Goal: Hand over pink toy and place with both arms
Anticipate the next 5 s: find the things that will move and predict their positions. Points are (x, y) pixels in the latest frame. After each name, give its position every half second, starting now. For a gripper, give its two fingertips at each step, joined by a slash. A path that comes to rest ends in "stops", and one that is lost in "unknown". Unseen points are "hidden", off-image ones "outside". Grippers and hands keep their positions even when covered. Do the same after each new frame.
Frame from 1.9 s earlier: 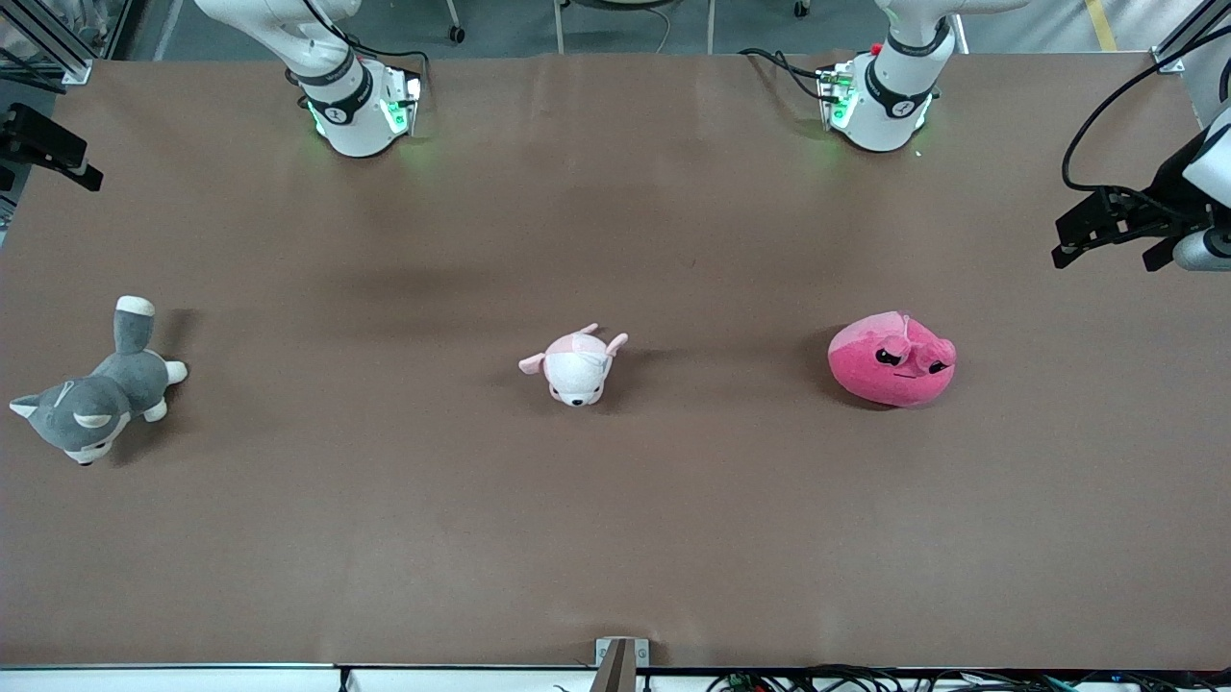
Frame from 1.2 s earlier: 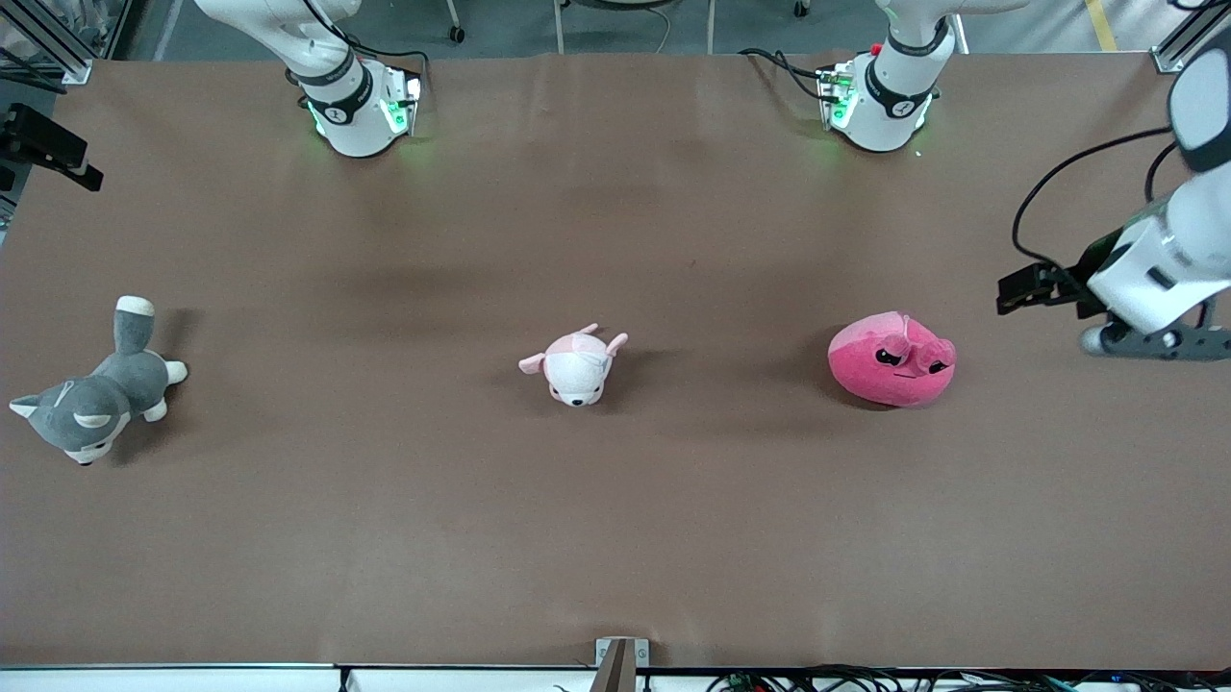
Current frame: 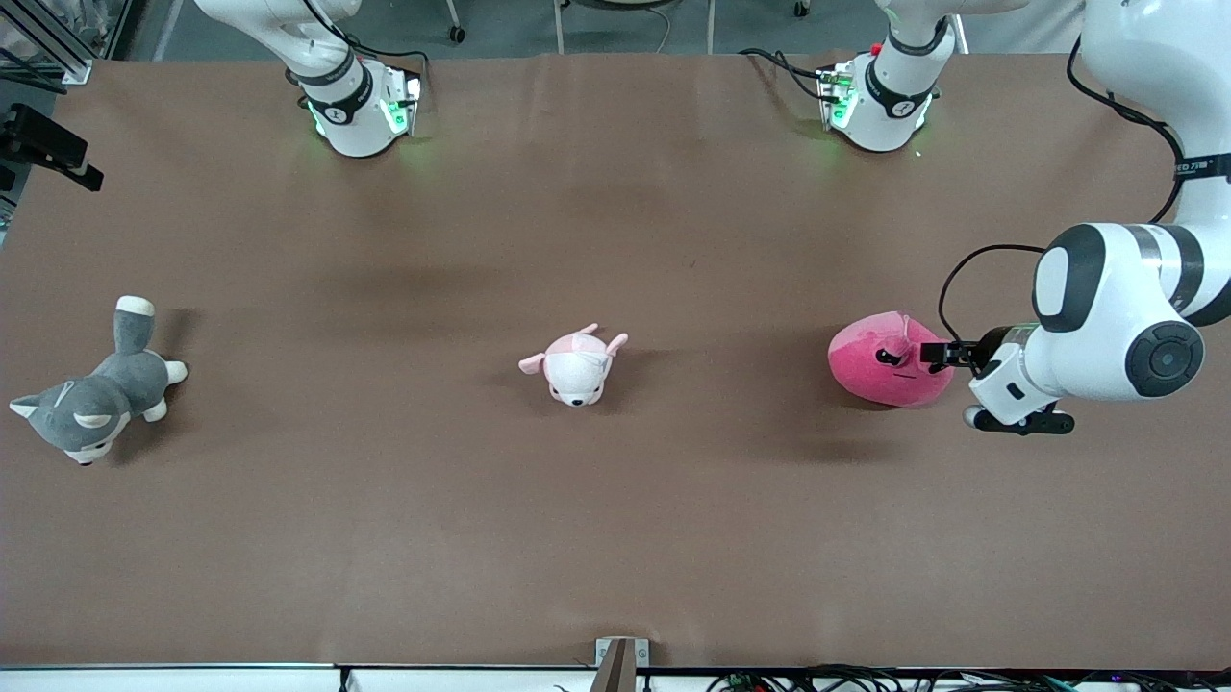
bright pink round plush toy: (891, 359) (891, 359) (887, 358) (842, 331) (796, 304) (723, 281) (638, 260) (554, 239) stops
robot's left gripper: (927, 353)/(985, 355) (925, 355)/(966, 357) (932, 357)/(940, 358) (934, 347)/(939, 348) (858, 288)/(865, 287) (727, 221)/(734, 219) (594, 199)/(601, 197) (555, 196)/(561, 194) stops
robot's right gripper: (14, 183)/(97, 183) (14, 183)/(97, 183) (14, 183)/(97, 183) (15, 183)/(97, 183) (17, 185)/(100, 185) (66, 273)/(136, 279) (134, 267)/(190, 295) (302, 222)/(342, 276) (464, 188)/(494, 246) (498, 180)/(527, 237) (498, 186)/(523, 239)

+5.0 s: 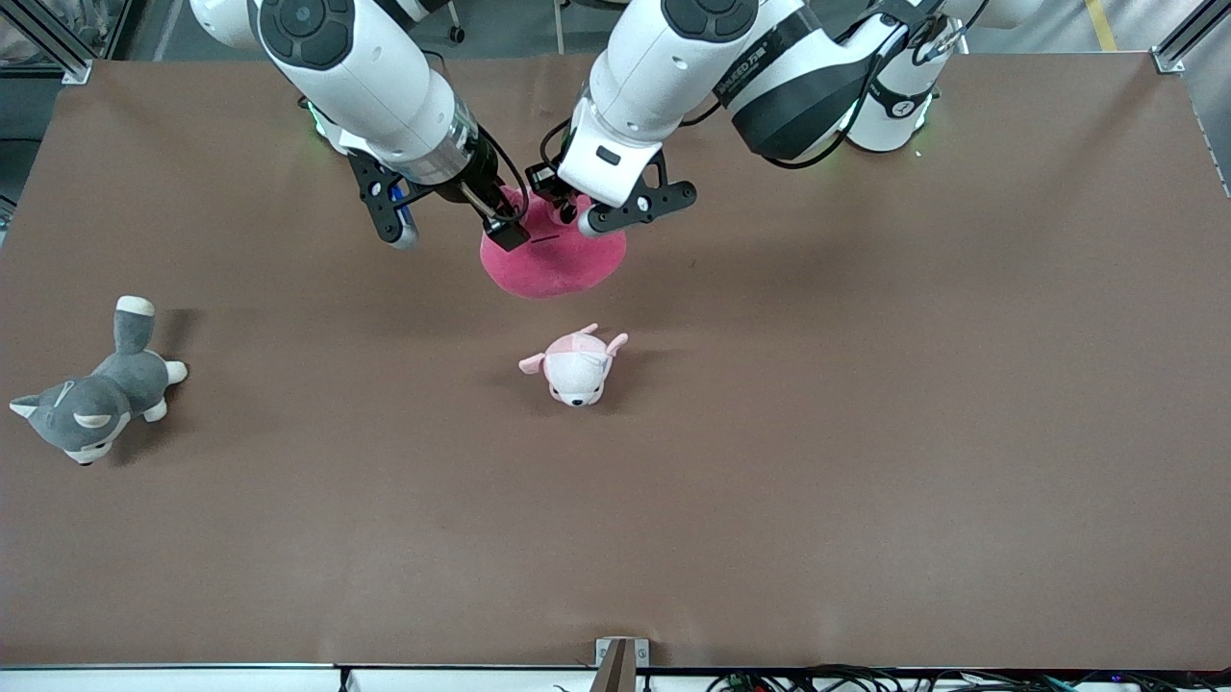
bright pink round plush toy: (552, 242) (516, 266) (480, 289) (444, 312) (372, 342) (353, 349) (345, 364) stops
robot's left gripper: (555, 198)/(562, 196) (556, 198)/(562, 196) (549, 199)/(569, 194) (571, 175)/(638, 158) (721, 130)/(797, 121) (883, 139)/(963, 140) (994, 215)/(1071, 219) (1022, 261)/(1097, 264) (1092, 283)/(1171, 284) (1109, 283)/(1195, 283) (1104, 283)/(1190, 283)
robot's right gripper: (499, 188)/(523, 238) (508, 213)/(513, 224) (496, 222)/(501, 232) (402, 282)/(407, 292) (323, 323)/(328, 329) (314, 331)/(321, 340) (252, 340)/(291, 364) (151, 360)/(210, 371) (84, 333)/(158, 336) (82, 279)/(156, 281) (69, 271)/(145, 273)

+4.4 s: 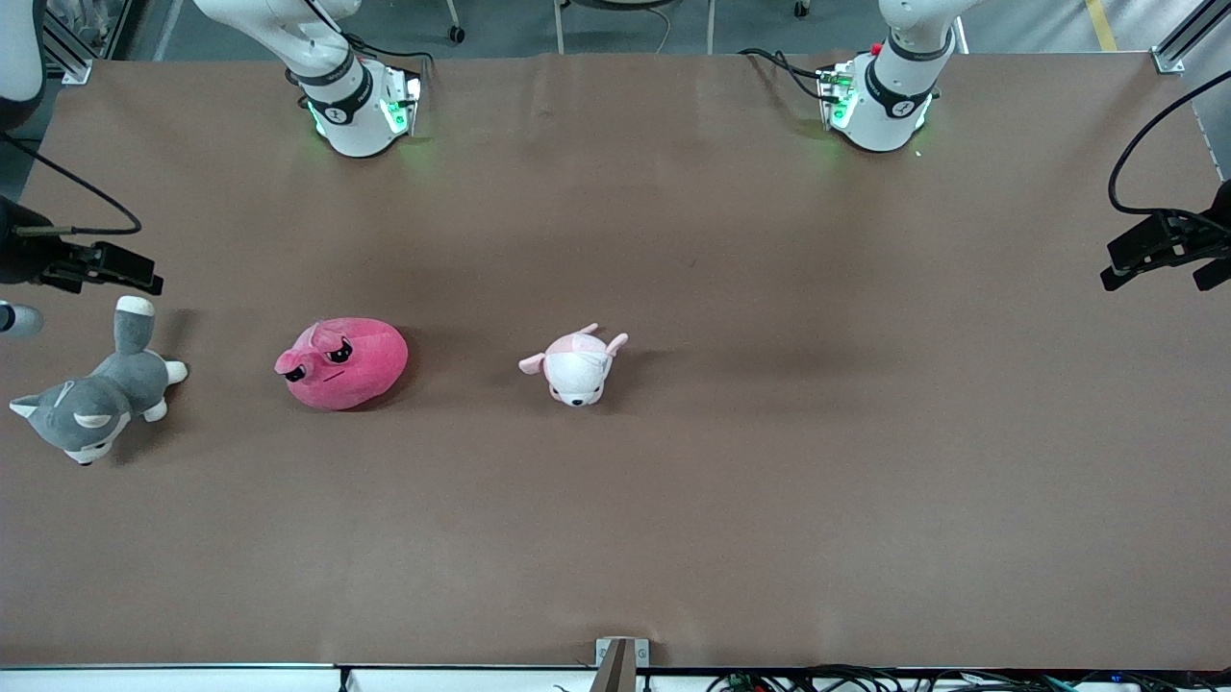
robot's left gripper: (1109, 283)/(1195, 283) (1105, 283)/(1191, 283) (1101, 283)/(1187, 283) (1082, 284)/(1168, 286) (1081, 283)/(1168, 285) (1089, 271)/(1178, 273) (1084, 265)/(1172, 267) (1080, 266)/(1166, 267) (1075, 252)/(1161, 254) stops
robot's right gripper: (81, 286)/(156, 288) (72, 269)/(148, 270) (58, 273)/(133, 277) (39, 257)/(114, 263) (53, 226)/(129, 229) (43, 211)/(120, 213) (53, 213)/(130, 214) stops

